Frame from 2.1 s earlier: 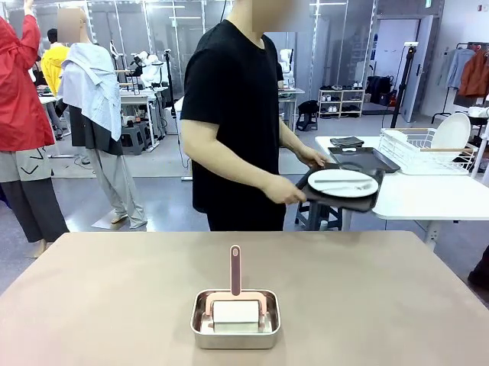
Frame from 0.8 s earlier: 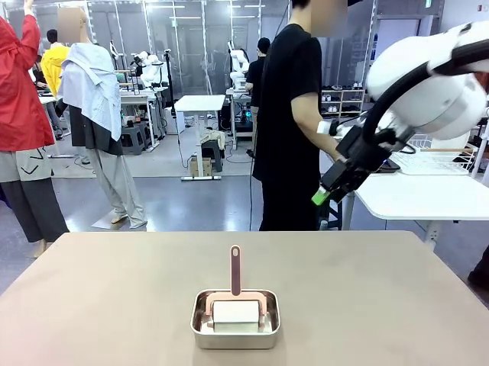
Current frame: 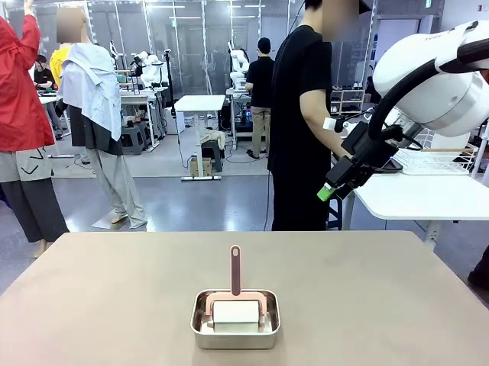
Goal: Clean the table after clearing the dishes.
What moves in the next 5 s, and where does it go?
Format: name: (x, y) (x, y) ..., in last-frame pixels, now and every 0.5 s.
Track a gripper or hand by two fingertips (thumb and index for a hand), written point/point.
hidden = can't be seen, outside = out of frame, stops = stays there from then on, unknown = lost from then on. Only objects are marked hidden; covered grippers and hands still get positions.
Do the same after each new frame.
hand on the left: (358, 159)/(355, 164) (364, 156)/(360, 162) (369, 159)/(372, 159) outside outside outside outside outside outside outside outside
robot's right gripper: (340, 198)/(321, 198) (285, 199)/(271, 203) (256, 218)/(247, 226) (236, 235)/(232, 244) (224, 245)/(226, 251) (226, 242)/(228, 249) (234, 243)/(232, 253) (229, 254)/(227, 265) (234, 261)/(232, 273) (234, 265)/(232, 278) (237, 266)/(235, 279)

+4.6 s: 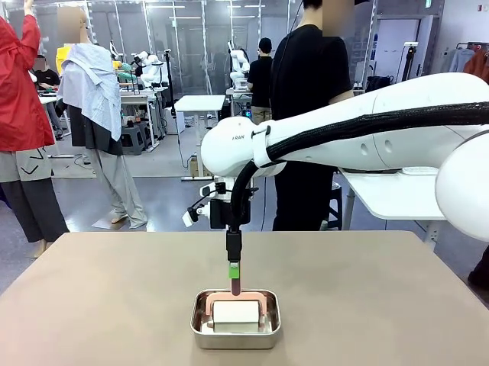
pink lint roller: (236, 294) (236, 294) (236, 294) (237, 289) (253, 269) (303, 251) (314, 274) (319, 280) (318, 282) (309, 279) (316, 283)
white cutlery: hidden hidden hidden hidden hidden hidden hidden hidden hidden (392, 124) (397, 136)
dark grey cloth: hidden hidden hidden hidden hidden (359, 124) hidden hidden (354, 113) hidden hidden
hand on the left: outside outside outside outside outside outside outside outside (364, 118)/(363, 125) (394, 116)/(396, 120) (397, 132)/(400, 135)
robot's right gripper: (234, 265)/(233, 278) (237, 267)/(235, 280) (236, 273)/(235, 280) (235, 275)/(235, 277) (250, 240)/(248, 244) (314, 232)/(308, 232) (326, 253)/(317, 253) (330, 257)/(322, 256) (333, 274)/(326, 269) (326, 272)/(321, 266) (330, 277)/(325, 271)

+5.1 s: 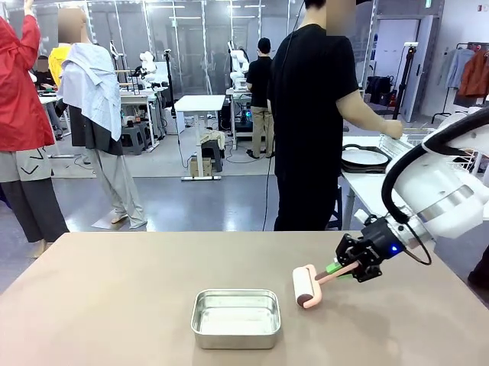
pink lint roller: (317, 284) (368, 288) (405, 294) (414, 296) (414, 294) (408, 282) (411, 287) (436, 287) (453, 274) (466, 257) (475, 247)
white plate: (363, 157) (363, 157) (355, 147) (360, 134) (366, 132) (364, 129) (371, 134) (372, 132) (396, 133) (427, 135) (445, 137)
dark grey cloth: hidden hidden (352, 126) (365, 123) (361, 124) (378, 119) (372, 114) (356, 117) (351, 122) (350, 127) (349, 130)
hand on the left: (397, 136)/(400, 138) (370, 162)/(376, 162) (364, 149)/(368, 154) (358, 127)/(356, 136) (361, 124)/(363, 133) (358, 123)/(357, 131) (363, 126)/(365, 134) (365, 123)/(367, 131) (392, 121)/(392, 129) (425, 120)/(424, 128) (434, 129)/(432, 136)
hand on the right: outside outside outside (354, 119)/(360, 123) (356, 119)/(363, 121) (360, 114)/(367, 116) (355, 110)/(362, 113) outside outside outside outside
robot's right gripper: (334, 278)/(329, 272) (381, 285)/(375, 279) (427, 289)/(418, 285) (434, 287)/(425, 284) (436, 287)/(426, 284) (424, 270)/(416, 268) (425, 276)/(417, 273) (454, 274)/(444, 272) (476, 274)/(465, 273) outside/(480, 239) outside/(484, 232)

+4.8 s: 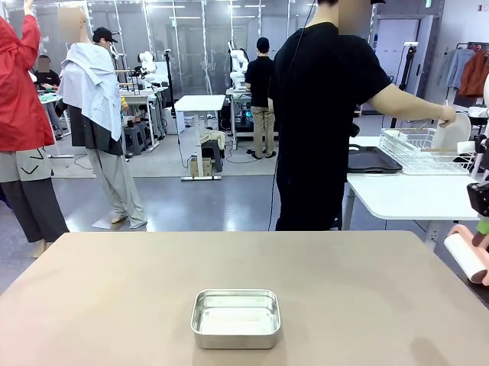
pink lint roller: (474, 247) (475, 248) (475, 248) (475, 249) (454, 221) (364, 200) (286, 214) (251, 235) (251, 244) (241, 268) (231, 293)
dark grey cloth: (349, 130) hidden hidden (347, 141) (346, 141) (346, 141) (346, 141) (346, 141) (346, 141) hidden hidden
hand on the left: (445, 120)/(443, 127) (417, 144)/(414, 151) (388, 168)/(386, 175) (323, 182)/(324, 188) (320, 178)/(324, 183) (330, 172)/(330, 178) outside outside (199, 193)/(194, 201) (193, 203)/(188, 211) (187, 213)/(183, 221)
hand on the right: outside outside outside (338, 140)/(342, 138) outside outside outside outside (288, 185)/(288, 193) (282, 201)/(282, 209) (275, 218)/(275, 226)
robot's right gripper: outside/(484, 231) outside/(484, 232) outside/(484, 232) outside/(484, 232) (476, 212)/(466, 213) (374, 169)/(369, 174) (273, 205)/(273, 213) (262, 213)/(262, 220) (257, 224)/(257, 231) (238, 257)/(238, 263) (232, 273)/(232, 278)

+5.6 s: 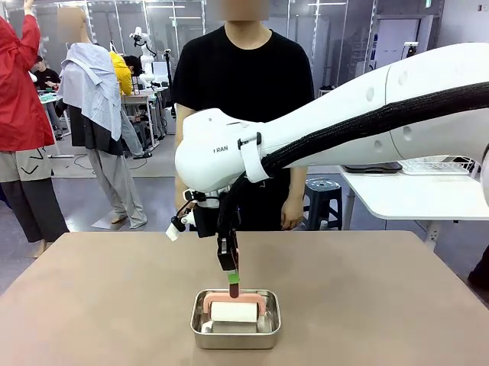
hand on the left: (188, 212)/(184, 220) (183, 217)/(178, 225) (181, 219)/(176, 227) (179, 221)/(175, 229) (180, 222)/(176, 230) (183, 223)/(179, 231) (183, 224)/(179, 232) (185, 224)/(181, 233) (186, 224)/(183, 232) stops
hand on the right: (283, 221)/(284, 230) (262, 222)/(264, 230) (263, 223)/(266, 231) (264, 225)/(267, 232) (265, 226)/(269, 233) (266, 226)/(270, 233) (266, 226)/(270, 233) (267, 226)/(272, 233) stops
robot's right gripper: (234, 278)/(233, 283) (235, 264)/(232, 276) (238, 253)/(235, 272) (239, 251)/(235, 272) (239, 251)/(234, 272) (239, 250)/(234, 271) (270, 211)/(257, 213) (334, 218)/(328, 194) (339, 224)/(333, 198) (349, 217)/(342, 191) (479, 210)/(475, 177)

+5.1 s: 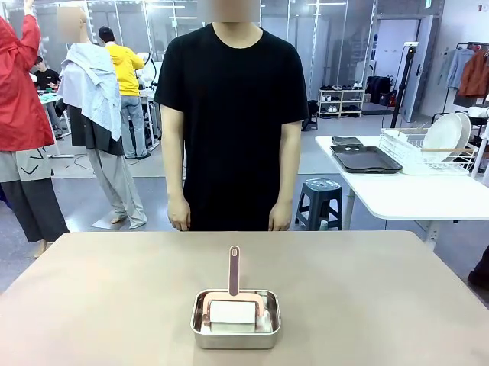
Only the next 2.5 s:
hand on the left: (189, 223)/(185, 231) (195, 224)/(190, 231) (201, 225)/(194, 232) (195, 227)/(188, 234) (180, 229)/(173, 236) (169, 230)/(161, 239)
hand on the right: (270, 226)/(274, 233) (275, 218)/(277, 225) (279, 210)/(279, 217) (271, 197)/(271, 203) (255, 180)/(256, 186) (241, 166)/(244, 172)

